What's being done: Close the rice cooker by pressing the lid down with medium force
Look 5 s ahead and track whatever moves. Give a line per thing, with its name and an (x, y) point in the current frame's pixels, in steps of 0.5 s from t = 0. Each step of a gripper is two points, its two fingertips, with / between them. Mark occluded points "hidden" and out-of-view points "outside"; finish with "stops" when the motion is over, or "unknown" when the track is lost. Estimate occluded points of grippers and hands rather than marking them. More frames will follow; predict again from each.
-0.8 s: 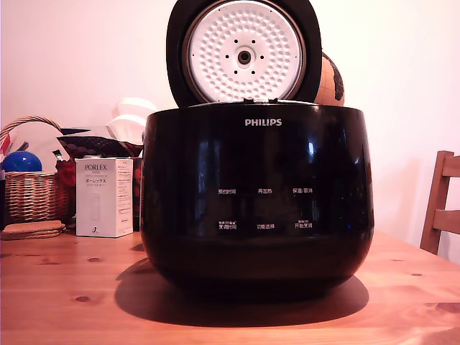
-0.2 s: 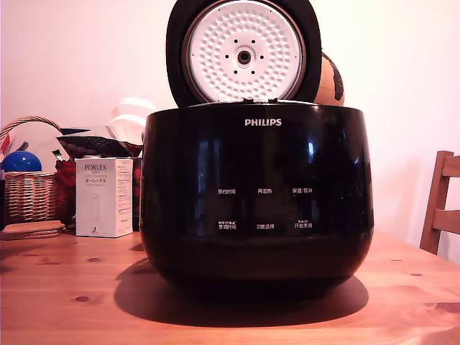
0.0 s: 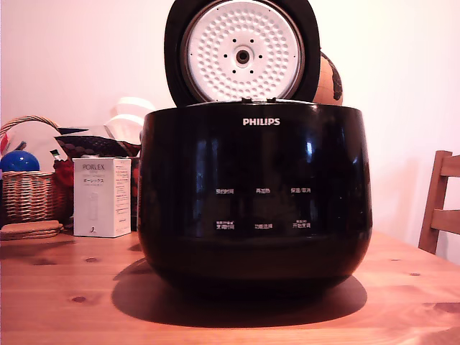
black rice cooker lid: (242, 50) (239, 49) (239, 49) (240, 48) (246, 49) (250, 54) (254, 60) stops
black robot gripper: outside outside (226, 6)/(219, 4) (232, 16)/(225, 12) (239, 28)/(232, 24) (243, 35)/(235, 31) (247, 42)/(237, 38) (245, 43)/(235, 39) (235, 35)/(225, 32) (231, 35)/(222, 33) (231, 39)/(222, 37)

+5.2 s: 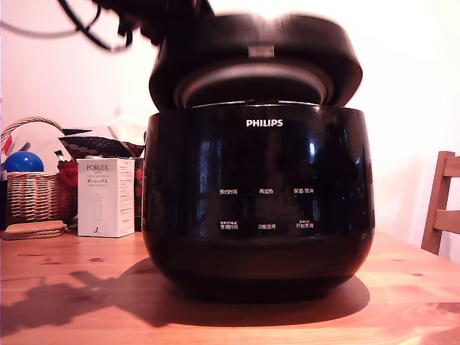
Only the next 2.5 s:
black rice cooker lid: (256, 62) (257, 78) (257, 82) stops
black robot gripper: (231, 40)/(222, 38) (225, 63)/(218, 61) (247, 56)/(240, 56) (191, 54)/(185, 54) (117, 53)/(112, 52) (43, 52)/(38, 50)

